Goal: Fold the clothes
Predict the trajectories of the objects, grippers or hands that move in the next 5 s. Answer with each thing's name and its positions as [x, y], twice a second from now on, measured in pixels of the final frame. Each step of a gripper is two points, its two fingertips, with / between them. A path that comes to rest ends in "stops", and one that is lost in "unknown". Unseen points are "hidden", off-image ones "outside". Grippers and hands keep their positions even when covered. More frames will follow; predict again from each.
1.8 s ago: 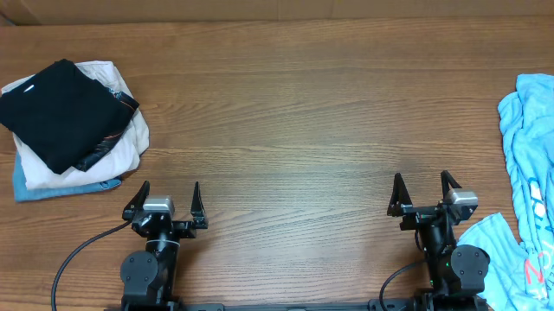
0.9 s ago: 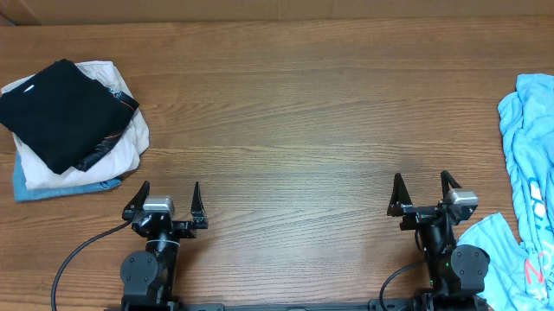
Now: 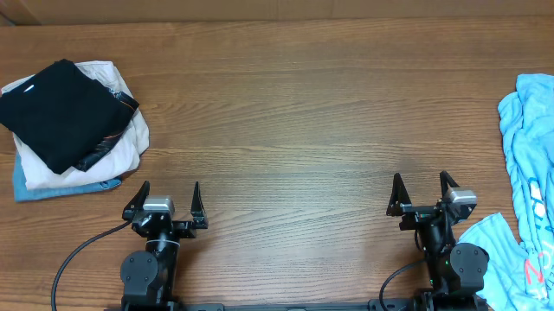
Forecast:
light blue printed T-shirt: [532, 197] [532, 197] [532, 197] [532, 197] [532, 197] [532, 197] [532, 197] [523, 196] [457, 168] [431, 161] [420, 161]
robot's left gripper: [151, 183]/[197, 183] [153, 184]/[199, 184] [145, 187]/[194, 187] [151, 179]/[198, 176] [157, 172]/[203, 171] [157, 170]/[203, 168] [157, 170]/[203, 168] [157, 167]/[203, 166] [154, 154]/[202, 153] [171, 146]/[216, 147] [267, 150]/[304, 154]
robot's right gripper: [397, 175]/[441, 174] [397, 178]/[439, 178] [423, 182]/[469, 190] [414, 172]/[455, 192] [471, 191]/[495, 231] [484, 217]/[501, 257] [486, 229]/[494, 248] [478, 228]/[478, 228] [339, 120]/[346, 121] [363, 122]/[402, 134] [438, 148]/[476, 175]

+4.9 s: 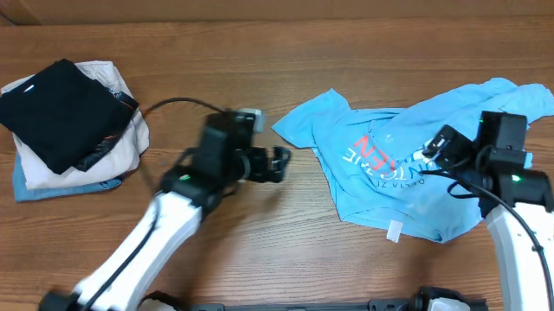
light blue printed T-shirt: [420, 161] [420, 161] [420, 161] [386, 146] [335, 129] [316, 124] [316, 124] [316, 124] [315, 124] [302, 126] [289, 133]
robot's left gripper: [250, 148]/[288, 154] [305, 156]/[338, 153] [327, 158]/[342, 155] [301, 138]/[301, 138] [195, 92]/[228, 75] [279, 175]/[317, 163] [308, 200]/[338, 186] [326, 187]/[345, 176] [318, 174]/[318, 174] [213, 166]/[213, 166] [154, 177]/[154, 177]
robot's right gripper: [433, 142]/[471, 169] [447, 152]/[483, 182] [447, 152]/[483, 182] [446, 153]/[483, 183] [446, 153]/[483, 183] [446, 153]/[483, 183] [446, 153]/[483, 183] [446, 153]/[483, 183] [446, 153]/[483, 183] [444, 154]/[481, 184] [429, 161]/[463, 189]

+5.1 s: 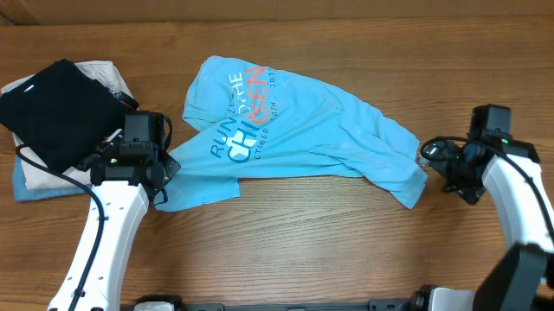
robot's right gripper: [422, 161]/[456, 188] [396, 160]/[419, 174] [413, 132]/[416, 134] [413, 101]/[447, 120] [407, 130]/[434, 144] [401, 134]/[413, 141] [401, 137]/[411, 143] [410, 149]/[410, 149] [434, 134]/[445, 141] [432, 150]/[447, 159] [420, 159]/[436, 168]

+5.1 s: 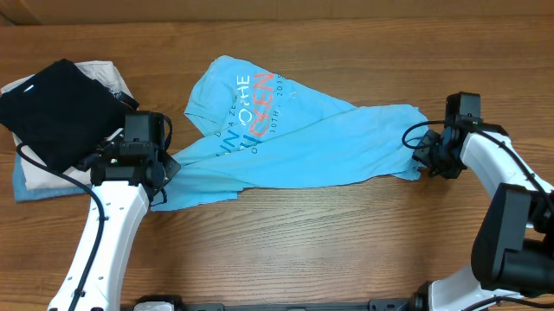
light blue printed T-shirt: [284, 141] [284, 141] [284, 141] [284, 141] [279, 138] [280, 137] [292, 138] [301, 116] [316, 10] [299, 91] [300, 109]
robot's left gripper: [153, 177]/[153, 177] [153, 178]/[153, 178] [153, 178]/[153, 178] [153, 176]/[153, 175] [135, 147]/[136, 147] [75, 137]/[75, 137] [64, 111]/[64, 111] outside [94, 5]/[94, 5] [183, 141]/[183, 141] [180, 188]/[180, 188]
robot's right gripper: [419, 157]/[435, 166] [417, 159]/[429, 165] [419, 163]/[425, 167] [425, 172]/[426, 172] [460, 136]/[460, 137] outside [549, 77]/[549, 77] [490, 4]/[490, 4] [547, 10]/[547, 10] [462, 130]/[462, 130] [470, 172]/[470, 173]

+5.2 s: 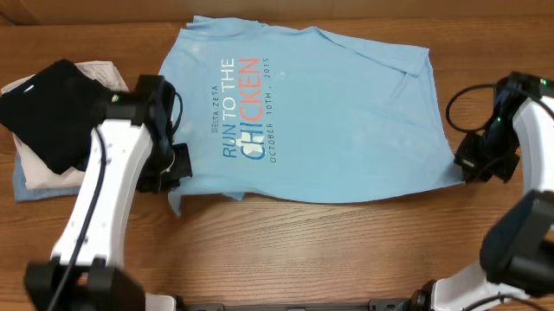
light blue printed T-shirt: [301, 117] [293, 142] [292, 135] [291, 128] [290, 124] [290, 122] [290, 121] [289, 120] stops
robot's left gripper: [173, 189]/[173, 189] [160, 222]/[160, 222] [159, 212]/[159, 212] [165, 190]/[165, 189] [162, 165]/[162, 165] [166, 156]/[166, 156] [169, 149]/[169, 149] [168, 140]/[169, 139] [166, 134]/[167, 133] [168, 130]/[168, 130] [166, 127]/[167, 126]
robot's right gripper: [465, 182]/[466, 182] [478, 200]/[478, 200] [477, 191]/[477, 192] [469, 171]/[469, 171] [462, 157]/[463, 158] [454, 148]/[454, 148] [450, 137]/[450, 138] [446, 135]/[446, 135] [444, 134]/[444, 134] [445, 132]/[445, 132] [441, 136]/[441, 136]

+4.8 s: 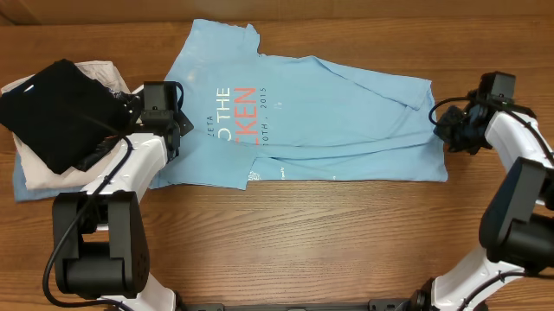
robot's left gripper: [166, 127]/[167, 126] [166, 132]/[167, 131] [171, 144]/[178, 140] [176, 177]/[200, 165] [176, 177]/[201, 165] [177, 176]/[192, 169] [181, 173]/[190, 169] [218, 140]/[241, 141] [228, 157]/[249, 160] [232, 160]/[255, 164] [231, 161]/[255, 165]
robot's right gripper: [442, 136]/[442, 136] [440, 125]/[440, 125] [429, 127]/[443, 137] [422, 150]/[438, 161] [421, 153]/[437, 165] [421, 155]/[437, 167] [421, 155]/[437, 167] [421, 155]/[437, 167] [421, 155]/[437, 167] [424, 158]/[434, 165] [427, 161]/[434, 165]

